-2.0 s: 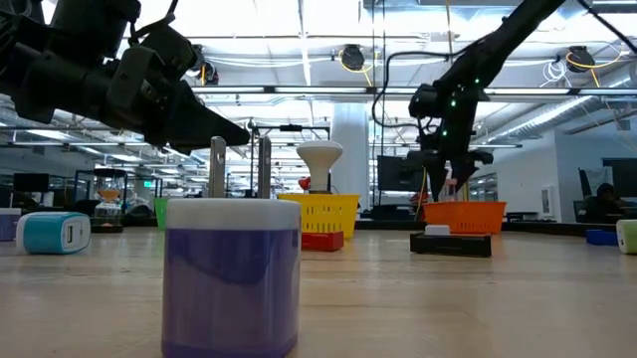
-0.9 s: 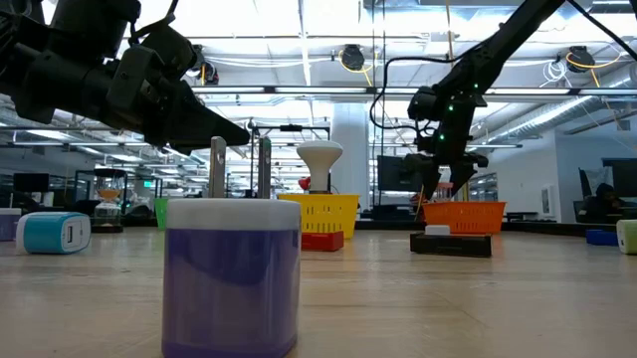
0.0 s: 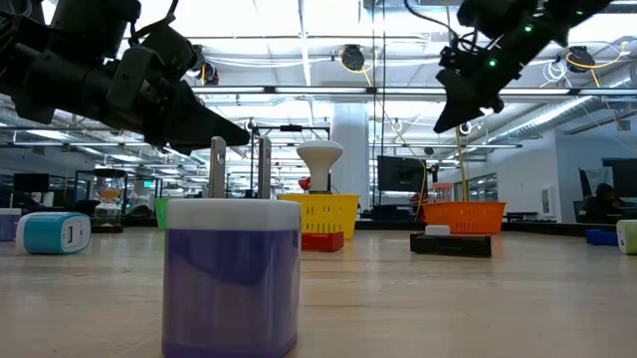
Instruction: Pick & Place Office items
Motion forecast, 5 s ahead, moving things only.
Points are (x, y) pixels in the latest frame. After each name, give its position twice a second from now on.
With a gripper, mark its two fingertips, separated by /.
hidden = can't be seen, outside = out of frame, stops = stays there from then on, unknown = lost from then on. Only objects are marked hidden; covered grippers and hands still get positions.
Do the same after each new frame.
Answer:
teal and white USB charger: (54, 233) (54, 233) (54, 233) (54, 233) (55, 232) (62, 232) (102, 216) (151, 198) (156, 216) (171, 230) (179, 230)
robot's left gripper: (249, 135)/(248, 134) (257, 120)/(256, 117) (276, 120)/(274, 118) (187, 139)/(181, 137) (43, 202)/outside (71, 243)/(22, 259) (110, 219)/(85, 223) (155, 200)/(135, 204) (129, 220)/(107, 224) (148, 228)/(122, 236) (190, 164)/(162, 169)
robot's right gripper: (432, 130)/(433, 130) (412, 101)/(412, 101) (414, 88)/(414, 89) stops

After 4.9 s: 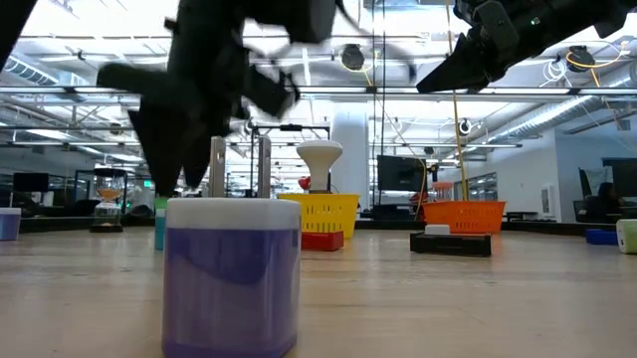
teal and white USB charger: (179, 230) (179, 230) (179, 230) (179, 230) (179, 230) (181, 229) (216, 179) (278, 154) (303, 183) hidden hidden
robot's left gripper: (178, 186)/(148, 193) (201, 136)/(180, 131) (168, 184)/(158, 182) (194, 145)/(181, 139) (195, 180)/(180, 175) (195, 220)/(181, 228) (205, 208)/(199, 210) (292, 129)/(300, 124) (309, 178)/(310, 180) (311, 200)/(311, 203) (313, 207)/(313, 211)
robot's right gripper: (417, 87)/(417, 88) (418, 90)/(418, 90) (397, 96)/(397, 96) stops

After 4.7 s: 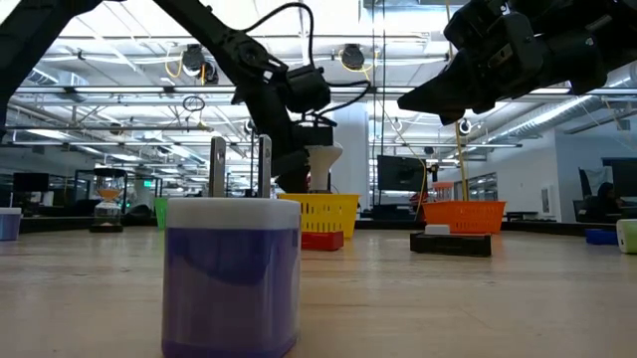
robot's left gripper: (310, 209)/(310, 212) (314, 207)/(315, 210) (313, 205)/(314, 211) (313, 196)/(313, 204) (294, 126)/(294, 127) (248, 59)/(248, 59) (213, 116)/(213, 116) (219, 148)/(218, 148) (234, 150)/(234, 149) stops
robot's right gripper: (398, 101)/(398, 101) (398, 101)/(398, 101) (398, 101)/(398, 101) (398, 101)/(398, 101) (398, 101)/(398, 101) (398, 101)/(398, 101) (398, 101)/(398, 101) (396, 141)/(396, 143) (345, 206)/(357, 209) (314, 249)/(330, 246) (315, 251)/(322, 247)

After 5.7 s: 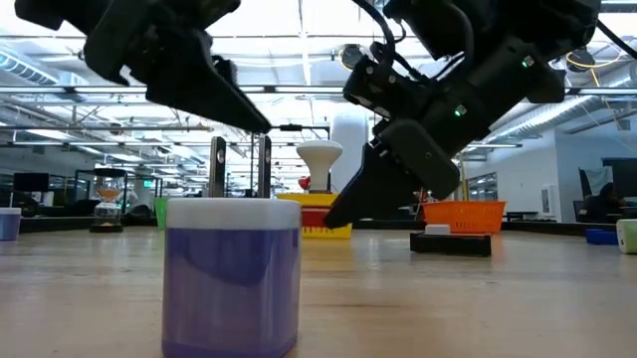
flat red box: (315, 218) (309, 210) (302, 203) (298, 199) (296, 199) (290, 204) (250, 158) (203, 125) (195, 170) (196, 195) hidden
robot's left gripper: (270, 127)/(261, 125) (311, 163)/(303, 179) (310, 186)/(297, 197) (303, 213)/(291, 227) (309, 210)/(302, 216) (296, 218)/(288, 225) (257, 191)/(251, 197) (206, 136)/(215, 135) (201, 178)/(214, 177) (204, 204)/(218, 204) (203, 217)/(218, 217)
robot's right gripper: (323, 220)/(327, 214) (319, 214)/(322, 208) (314, 208)/(317, 202) (311, 203)/(313, 199) (309, 202)/(311, 199) (308, 201)/(310, 197) (366, 117)/(366, 121) (411, 100)/(409, 107) (409, 91)/(406, 98) stops

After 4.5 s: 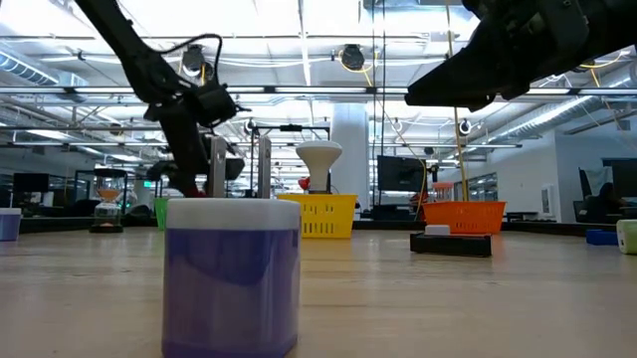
robot's left gripper: (204, 204)/(218, 204) (203, 217)/(218, 217) (202, 216)/(221, 217) (201, 194)/(221, 194) (208, 192)/(214, 193) (180, 200)/(180, 200) (169, 198)/(169, 198) (194, 155)/(194, 155) (233, 124)/(234, 123) (221, 132)/(221, 132) (220, 128)/(220, 128)
robot's right gripper: (408, 90)/(405, 98) (408, 90)/(405, 97) (408, 89)/(405, 96) (408, 89)/(405, 97) (407, 90)/(404, 97) (407, 90)/(404, 97) (407, 90)/(404, 97) (409, 95)/(406, 102) (413, 117)/(413, 117) (480, 140)/(480, 140) (590, 152)/(588, 154)

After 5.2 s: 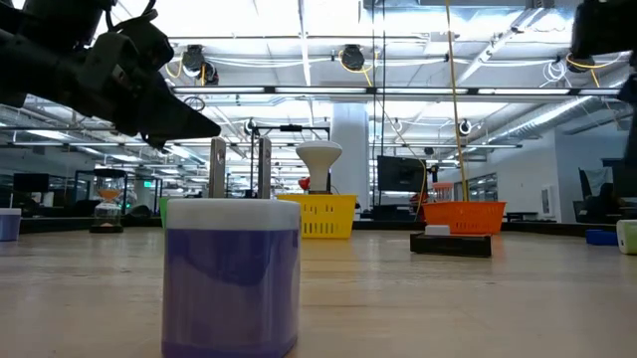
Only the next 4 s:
green and white USB charger: (632, 237) (632, 237) (632, 237) (632, 237) (631, 236) (630, 235) (527, 171) (344, 184) (300, 208)
robot's left gripper: (220, 128)/(220, 127) (218, 129)/(217, 128) (222, 152)/(222, 152) (245, 172)/(245, 172) (246, 182)/(246, 182) (246, 183)/(246, 182) (246, 185)/(245, 185) (227, 194)/(227, 194) (238, 185)/(237, 183)
robot's right gripper: outside outside outside outside outside outside (551, 180)/(549, 180) (368, 201)/(367, 200) (328, 223)/(327, 221)

